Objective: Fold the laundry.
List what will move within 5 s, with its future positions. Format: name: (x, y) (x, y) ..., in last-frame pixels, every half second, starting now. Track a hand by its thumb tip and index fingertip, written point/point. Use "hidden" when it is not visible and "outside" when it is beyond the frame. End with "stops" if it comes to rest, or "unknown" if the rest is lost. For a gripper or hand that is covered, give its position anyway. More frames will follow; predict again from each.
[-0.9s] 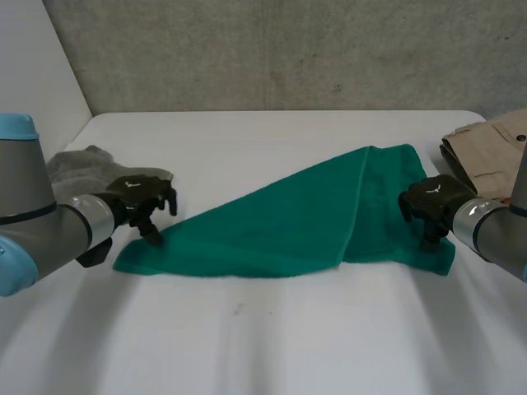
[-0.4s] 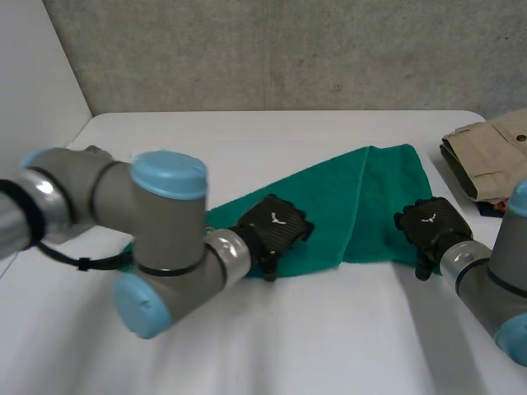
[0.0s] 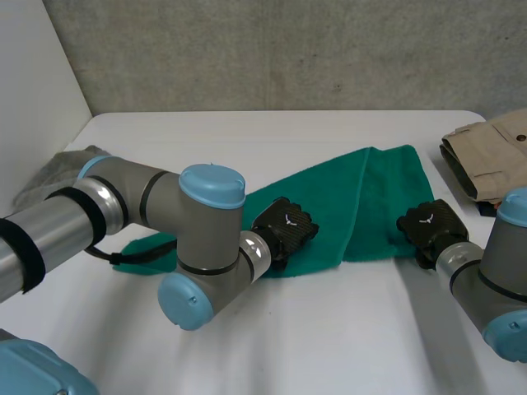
green towel: (311, 221) (313, 223) (313, 221) (288, 221) (280, 221) (281, 221) (282, 219) (287, 223) (288, 222) (288, 220) (288, 218)
left robot hand: (280, 266)/(311, 239) (273, 254)/(303, 215) (276, 256)/(298, 229) (198, 173)/(206, 119) (157, 207)/(167, 160) (129, 262)/(156, 219) (124, 239)/(145, 215) (117, 224)/(133, 207) (116, 219)/(129, 204) (117, 217)/(128, 203) (118, 214)/(126, 202)
right robot hand: (424, 265)/(406, 237) (421, 271)/(405, 246) (422, 272)/(407, 248) (418, 278)/(397, 251) (419, 278)/(398, 252) (421, 278)/(400, 252) (422, 279)/(402, 254) (443, 269)/(421, 246) (449, 264)/(428, 243) (451, 261)/(430, 241) (453, 258)/(433, 239)

